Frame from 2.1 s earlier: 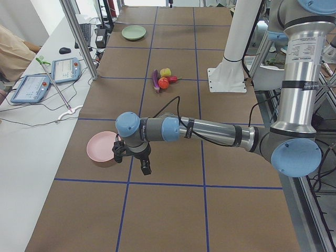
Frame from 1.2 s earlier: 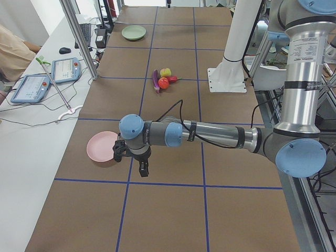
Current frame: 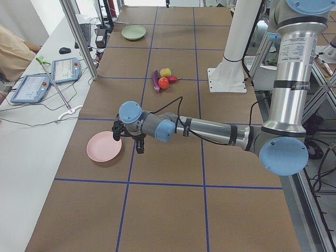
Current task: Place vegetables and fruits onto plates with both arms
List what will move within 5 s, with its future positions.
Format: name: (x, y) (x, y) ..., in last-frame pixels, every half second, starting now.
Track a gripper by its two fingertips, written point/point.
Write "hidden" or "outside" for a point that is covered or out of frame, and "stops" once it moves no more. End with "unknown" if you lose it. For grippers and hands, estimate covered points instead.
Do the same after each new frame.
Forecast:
purple eggplant: (155, 81) (155, 81) (155, 81) (155, 81) (155, 81) (155, 81) (155, 81) (155, 81) (155, 81) (154, 83) (141, 90)
robot's left gripper: (142, 148)/(142, 132) (144, 119)/(140, 105) (148, 96)/(140, 87) (153, 81)/(143, 75) (156, 73)/(145, 70) (159, 76)/(148, 74) (160, 77)/(150, 75) (159, 78)/(150, 76) (160, 79)/(151, 78) (158, 80)/(152, 79) (150, 76)/(145, 75)

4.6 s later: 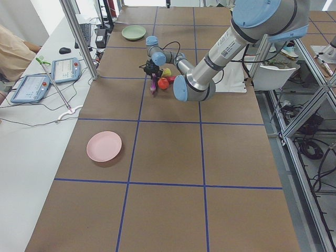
purple eggplant: (153, 83) (138, 92) (122, 100) (110, 115) (102, 136) (97, 150) stops
robot's left gripper: (157, 80)/(152, 79) (146, 75)/(141, 73) (128, 90)/(125, 87) (109, 120)/(107, 116) (101, 146)/(99, 141) (102, 151)/(101, 146) (104, 151)/(101, 143) (102, 143)/(98, 132) (102, 138)/(97, 127) stops
robot's right gripper: (169, 10)/(170, 8) (169, 10)/(170, 8) (169, 10)/(170, 8) (168, 11)/(169, 9) (167, 16)/(168, 14) (166, 25)/(167, 22) (166, 36)/(168, 33) (168, 48)/(172, 44) (167, 62)/(174, 59) (165, 67)/(173, 67) (161, 69)/(171, 70)

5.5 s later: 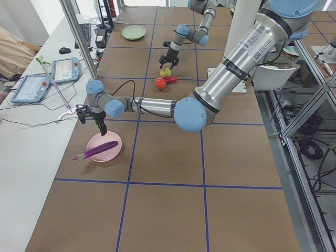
yellow peach: (165, 73) (165, 73) (164, 72) (157, 62) (145, 45) (137, 32) (136, 28) (135, 26) (136, 27) (137, 29) (138, 31)
red chili pepper: (171, 80) (171, 80) (171, 80) (171, 80) (171, 80) (171, 80) (171, 80) (171, 80) (169, 78) (160, 73) (149, 70)
robot's left gripper: (103, 135)/(98, 124) (103, 133)/(98, 123) (108, 121)/(102, 111) (126, 96)/(119, 86) (151, 76)/(144, 68) (169, 73)/(163, 66) (169, 80)/(163, 73) (169, 82)/(163, 75) (168, 81)/(165, 77) (165, 74)/(163, 72) (149, 72)/(147, 70)
robot's right gripper: (161, 69)/(170, 70) (160, 72)/(170, 73) (161, 73)/(169, 73) (154, 62)/(162, 63) (140, 43)/(147, 42) (133, 32)/(139, 30) (131, 28)/(138, 26) (132, 29)/(139, 26) (132, 29)/(139, 26) (131, 29)/(138, 25) (133, 37)/(140, 34)

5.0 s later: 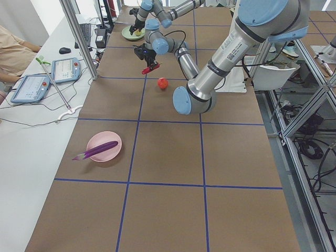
red chili pepper: (151, 68) (130, 98) (109, 127) (106, 133) (105, 137) (104, 140) stops
round red fruit: (162, 83) (162, 83) (162, 83) (162, 83) (162, 83) (162, 83) (162, 83) (162, 83) (160, 81) (159, 80) (147, 65)
robot's left gripper: (150, 71)/(148, 69) (125, 97)/(123, 94) (106, 131)/(105, 128) (103, 140)/(101, 135) (103, 135)/(98, 125) (106, 121)/(100, 111) (108, 120)/(102, 109) (108, 120)/(102, 109) (108, 119)/(102, 109) (108, 117)/(102, 107) (112, 117)/(106, 106)
robot's right gripper: (132, 36)/(140, 33) (146, 49)/(155, 48) (158, 59)/(168, 59) (161, 65)/(171, 65) (159, 74)/(169, 75) (159, 77)/(170, 78) (161, 79)/(171, 80) (160, 81)/(170, 83) (159, 81)/(169, 83) (158, 80)/(165, 81) (146, 66)/(153, 66)

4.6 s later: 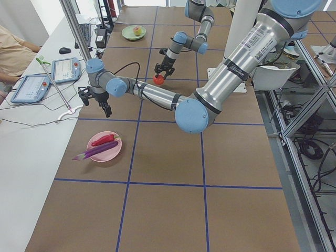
round red fruit: (159, 79) (144, 61) (134, 41) (129, 30) (129, 28) (129, 26) (128, 26) stops
robot's left gripper: (108, 117)/(102, 106) (113, 118)/(108, 107) (119, 119)/(114, 108) (123, 120)/(118, 108) (126, 119)/(121, 108) (125, 120)/(120, 109) (125, 118)/(120, 107) (128, 115)/(124, 103) (136, 124)/(136, 111) (136, 133)/(138, 119) (131, 141)/(135, 127)
robot's right gripper: (156, 78)/(163, 79) (142, 61)/(149, 61) (130, 38)/(136, 36) (126, 31)/(132, 29) (127, 29)/(133, 27) (129, 30)/(134, 27) (128, 30)/(136, 26) (124, 25)/(132, 21) (127, 16)/(133, 12) (135, 9)/(141, 4) (148, 7)/(150, 1)

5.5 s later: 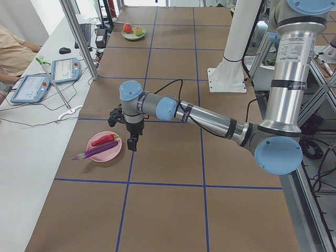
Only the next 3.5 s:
robot's left gripper: (134, 150)/(140, 136) (141, 160)/(146, 144) (149, 165)/(152, 148) (150, 165)/(153, 147) (150, 163)/(153, 146) (148, 169)/(151, 151) (150, 169)/(153, 152) (152, 171)/(155, 153)
robot's right gripper: (158, 5)/outside (167, 4)/outside (170, 5)/(169, 1) (170, 6)/(170, 1) (170, 7)/(169, 3) (168, 8)/(167, 4) (167, 8)/(166, 4) (166, 10)/(165, 6)

